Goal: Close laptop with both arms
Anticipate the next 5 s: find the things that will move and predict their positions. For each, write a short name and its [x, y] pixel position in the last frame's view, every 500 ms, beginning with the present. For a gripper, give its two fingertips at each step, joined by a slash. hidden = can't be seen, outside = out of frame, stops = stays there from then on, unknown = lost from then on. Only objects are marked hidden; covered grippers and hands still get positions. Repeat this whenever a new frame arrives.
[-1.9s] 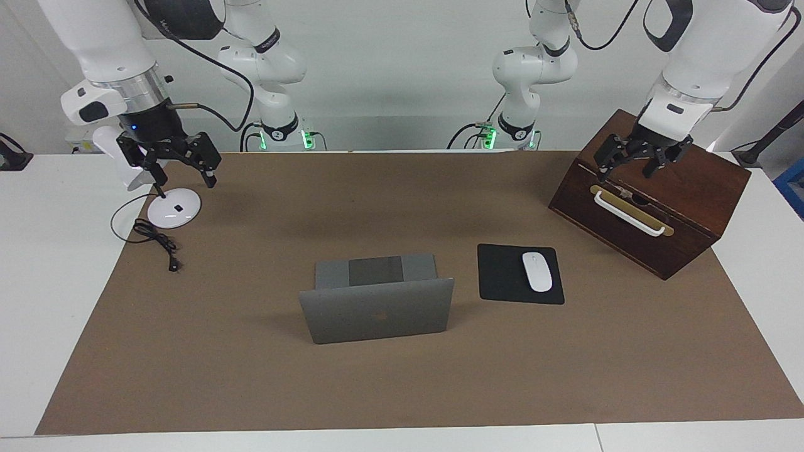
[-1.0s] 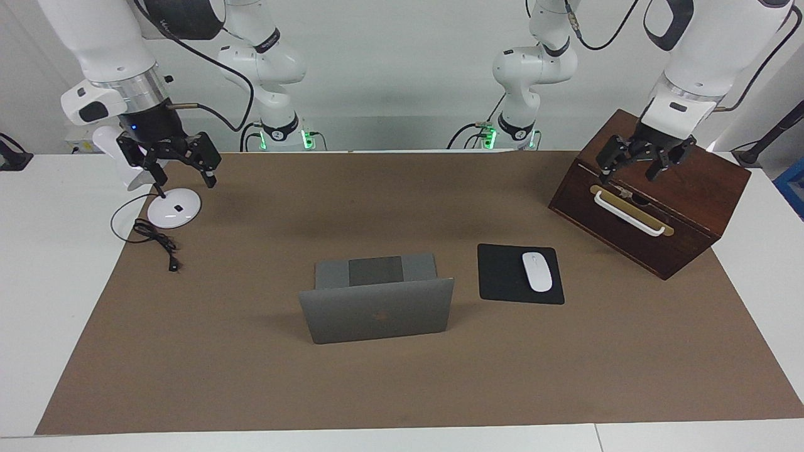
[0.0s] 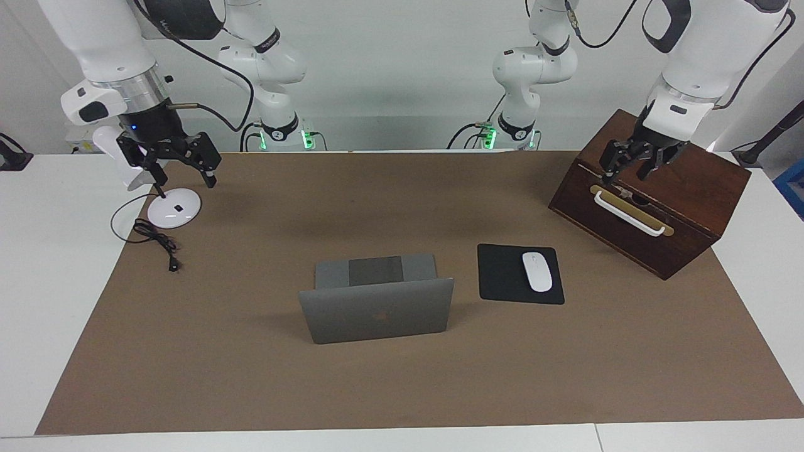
robot's left gripper: [609, 180]/[641, 175] [600, 180]/[600, 180] [558, 186]/[558, 186] [547, 201]/[547, 201] [510, 216]/[510, 215] [499, 216]/[499, 216] [498, 220]/[498, 220] [476, 224]/[476, 224] [461, 234]/[460, 234] [447, 247]/[447, 247] [440, 255]/[440, 254]
robot's right gripper: [165, 183]/[210, 185] [165, 183]/[211, 185] [165, 183]/[211, 185] [186, 189]/[197, 190] [191, 190]/[192, 190] [203, 200]/[203, 200] [231, 215]/[232, 215] [252, 229]/[252, 229] [279, 245]/[280, 245] [303, 260]/[304, 260] [319, 270]/[320, 270]

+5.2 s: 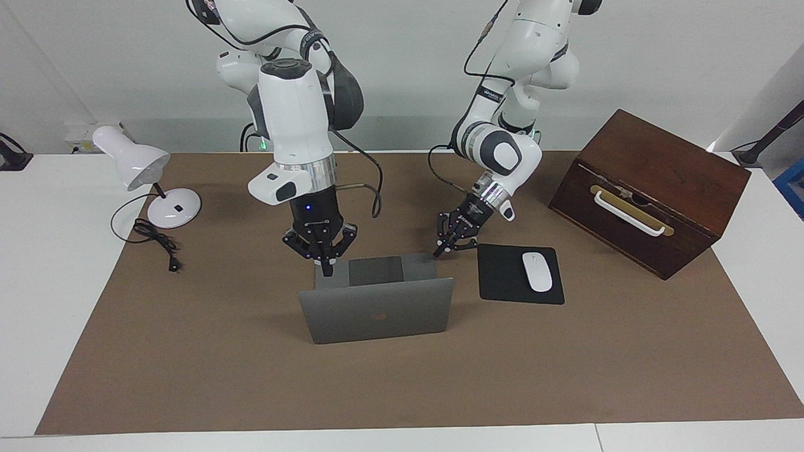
robot's right gripper: [328, 274]/[328, 274] [342, 288]/[343, 288] [352, 304]/[353, 304] [357, 309]/[358, 309] [367, 312]/[368, 312] [369, 313]/[369, 313] [370, 312]/[370, 312] [371, 306]/[372, 306] [372, 301]/[372, 301] [371, 296]/[372, 296] [373, 291]/[373, 291]

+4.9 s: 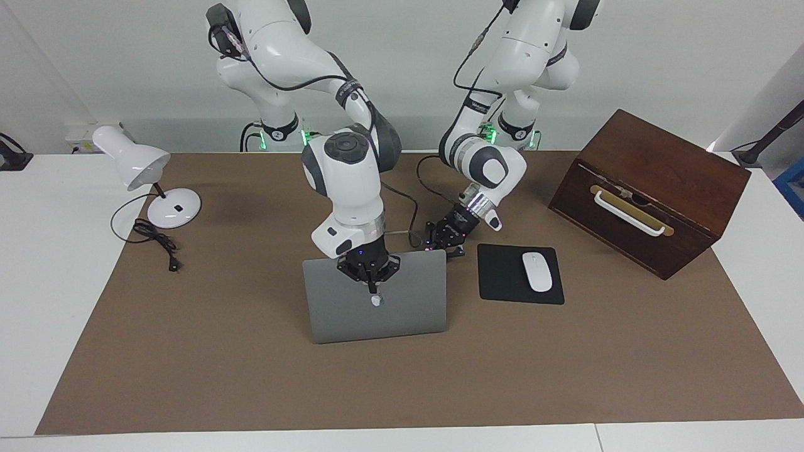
robot's right gripper: [373, 291]/[373, 291] [372, 290]/[372, 290] [371, 289]/[371, 289] [369, 289]/[370, 289] [368, 288]/[368, 288] [367, 288]/[368, 288] [367, 287]/[367, 287] [367, 287]/[367, 287] [365, 280]/[366, 280] [364, 277]/[364, 277] [355, 278]/[355, 278]

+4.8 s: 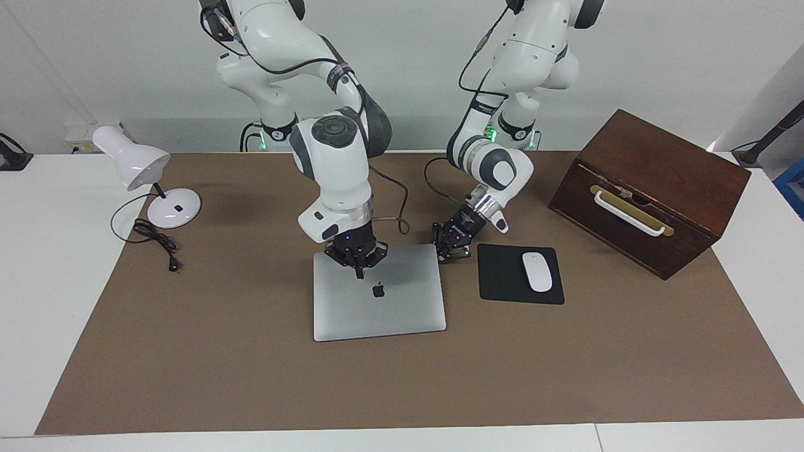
robot's left gripper: [432, 266]/[432, 266] [445, 269]/[444, 268] [464, 270]/[464, 270] [488, 262]/[487, 262] [525, 268]/[525, 268] [591, 282]/[591, 282] [628, 283]/[628, 283] [629, 260]/[629, 259] [637, 230]/[637, 230] [631, 170]/[631, 170] [635, 149]/[635, 149]
robot's right gripper: [360, 277]/[360, 277] [336, 275]/[336, 275] [297, 264]/[297, 264] [277, 229]/[278, 229] [260, 212]/[260, 212] [232, 197]/[233, 197] [222, 187]/[222, 187] [218, 183]/[223, 183] [196, 175]/[237, 176] [187, 174]/[236, 176] [177, 180]/[225, 182]

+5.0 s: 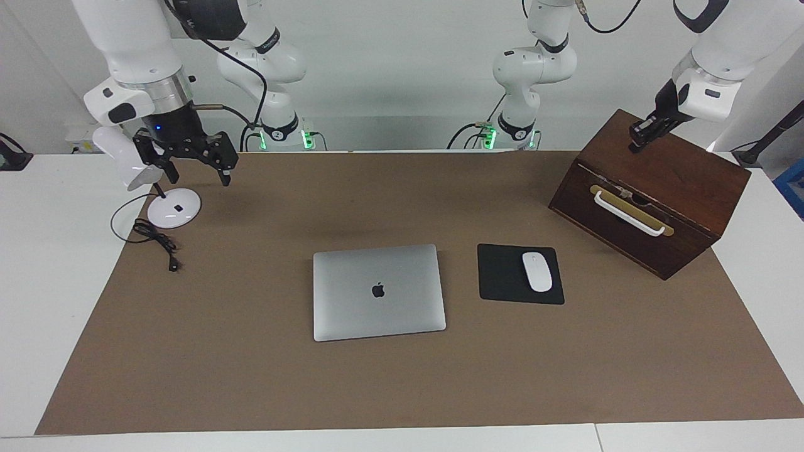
robot's left gripper: [635, 149]/[635, 148] [625, 147]/[626, 147] [607, 146]/[607, 146] [606, 148]/[606, 148] [597, 155]/[619, 150] [597, 159]/[635, 152] [605, 161]/[642, 154] [609, 163]/[647, 155] [612, 163]/[650, 155] [610, 163]/[648, 155] [598, 162]/[637, 155]

